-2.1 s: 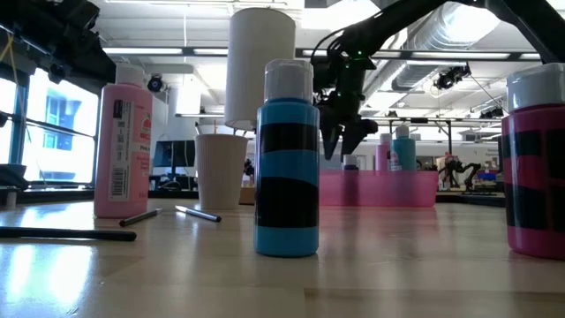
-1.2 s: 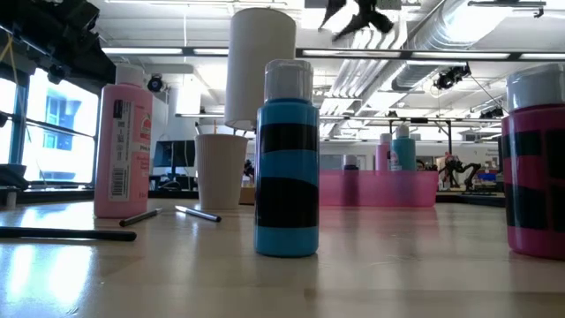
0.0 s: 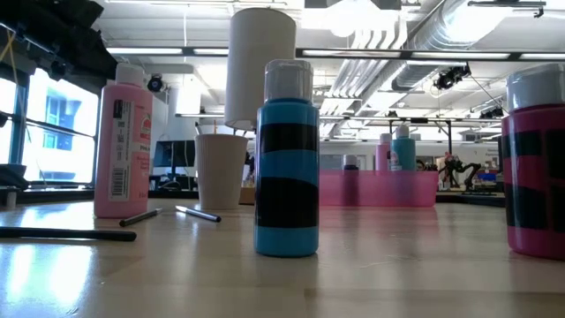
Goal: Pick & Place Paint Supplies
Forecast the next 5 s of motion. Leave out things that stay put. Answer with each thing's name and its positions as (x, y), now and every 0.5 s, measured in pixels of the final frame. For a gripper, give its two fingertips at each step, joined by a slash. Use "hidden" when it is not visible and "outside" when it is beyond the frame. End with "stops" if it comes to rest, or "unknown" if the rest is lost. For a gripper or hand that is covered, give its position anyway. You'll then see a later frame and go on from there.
robot's left gripper: (125, 77)/(128, 75) (126, 77)/(128, 74) (126, 77)/(128, 74) (127, 76)/(129, 73) (127, 76)/(129, 73) (127, 76)/(129, 73) (122, 83)/(124, 80) (121, 85)/(123, 82) (126, 73)/(126, 69) (131, 67)/(131, 64) (131, 69)/(132, 66)
robot's right gripper: outside outside outside outside outside (314, 0)/(315, 1) (310, 2)/(310, 2) (288, 22)/(289, 22) (300, 80)/(300, 80) (290, 42)/(290, 42) (319, 93)/(319, 94)

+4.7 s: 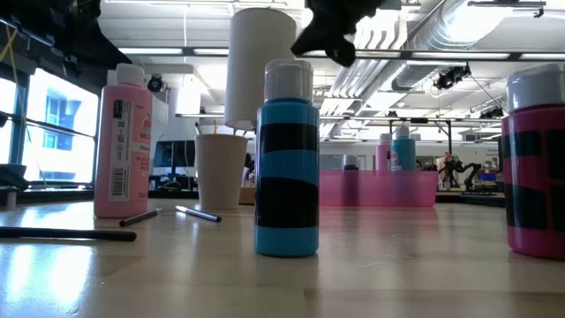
robot's left gripper: (131, 68)/(131, 64) (132, 68)/(133, 64) (135, 71)/(137, 68) (136, 69)/(138, 66) (137, 68)/(138, 65) (156, 72)/(157, 69) (165, 88)/(167, 85) (169, 84)/(171, 81) (172, 80)/(173, 78) (177, 71)/(178, 68) (178, 69)/(178, 66)
robot's right gripper: (296, 48)/(296, 49) (324, 112)/(324, 112) (303, 136)/(304, 136) (282, 143)/(282, 144) (279, 147)/(279, 147) (279, 146)/(279, 146) (279, 145)/(279, 146) (282, 148)/(282, 148) (266, 164)/(266, 164) (263, 177)/(263, 177) (263, 178)/(263, 178)

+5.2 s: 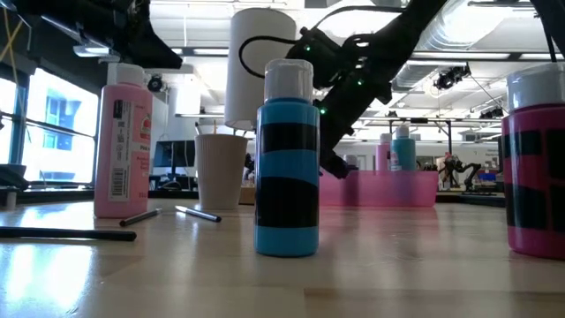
robot's left gripper: (181, 63)/(181, 59) (182, 60)/(182, 57) (183, 56)/(184, 53) (190, 77)/(191, 74) (191, 78)/(192, 74) (191, 78)/(192, 74) (191, 78)/(192, 74) (191, 78)/(192, 74) (191, 78)/(192, 74) (187, 84)/(188, 80) (187, 84)/(188, 80)
robot's right gripper: (271, 186)/(271, 186) (263, 188)/(263, 188) (262, 183)/(262, 183) (274, 136)/(274, 136) (282, 139)/(282, 139) (266, 181)/(268, 181) (266, 185)/(271, 185) (264, 189)/(269, 189) (262, 186)/(271, 187) (263, 195)/(270, 196) (269, 200)/(271, 200)

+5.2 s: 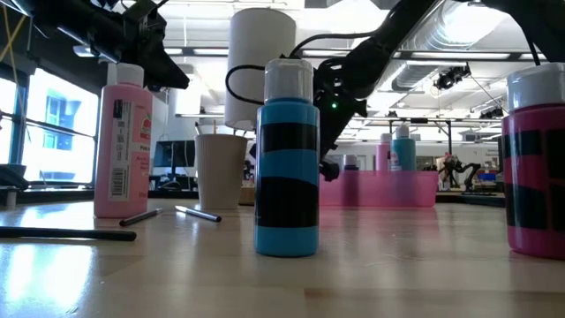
pink plastic caddy: (369, 188) (369, 188) (369, 188) (369, 188) (369, 188) (369, 188) (369, 188) (377, 188) (390, 189) (396, 189) (399, 189)
robot's right gripper: (273, 203)/(273, 203) (304, 209)/(304, 209) (288, 198)/(288, 198) (268, 191)/(274, 192) (261, 198)/(269, 198) (263, 208)/(268, 207) (267, 210)/(268, 210) (274, 215)/(274, 215) (306, 217)/(306, 217) (309, 202)/(309, 202) (312, 199)/(313, 199)

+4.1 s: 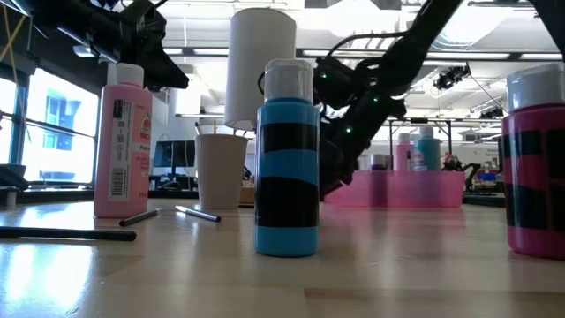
thin black paintbrush: hidden hidden hidden (305, 211) (356, 213) (398, 214) (420, 215) (425, 215) stops
robot's right gripper: (310, 214)/(310, 214) (308, 201)/(308, 201) (318, 202)/(318, 202) (343, 213)/(343, 213) (407, 215)/(407, 216) (442, 217)/(442, 217) (470, 215)/(470, 215) (469, 216)/(466, 215) (407, 189)/(407, 192) (362, 181)/(366, 186) (351, 180)/(359, 185)

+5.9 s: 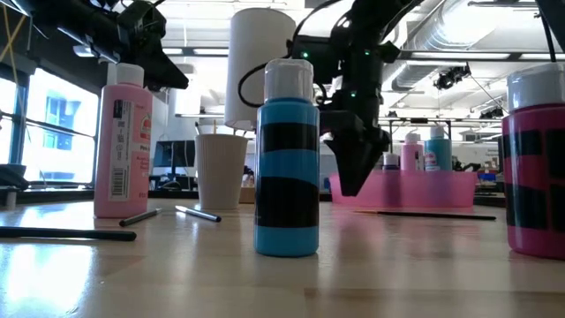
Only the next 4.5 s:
thin black paintbrush: (425, 215) (425, 215) (425, 215) (425, 215) (426, 215) (415, 197) (373, 152) (296, 89) (240, 56) (218, 67)
robot's left gripper: (187, 84)/(187, 80) (187, 84)/(187, 80) (187, 86)/(188, 83) (187, 87)/(188, 84) (187, 87)/(188, 84) (187, 87)/(188, 84) (186, 82)/(187, 79) (177, 60)/(178, 56) stops
robot's right gripper: (348, 191)/(354, 192) (350, 191)/(358, 192) (348, 196)/(354, 196) (356, 214)/(360, 213) (353, 214)/(353, 214) (356, 197)/(356, 197) (324, 134)/(324, 134) (264, 50)/(264, 50) outside (227, 20)/(227, 20)

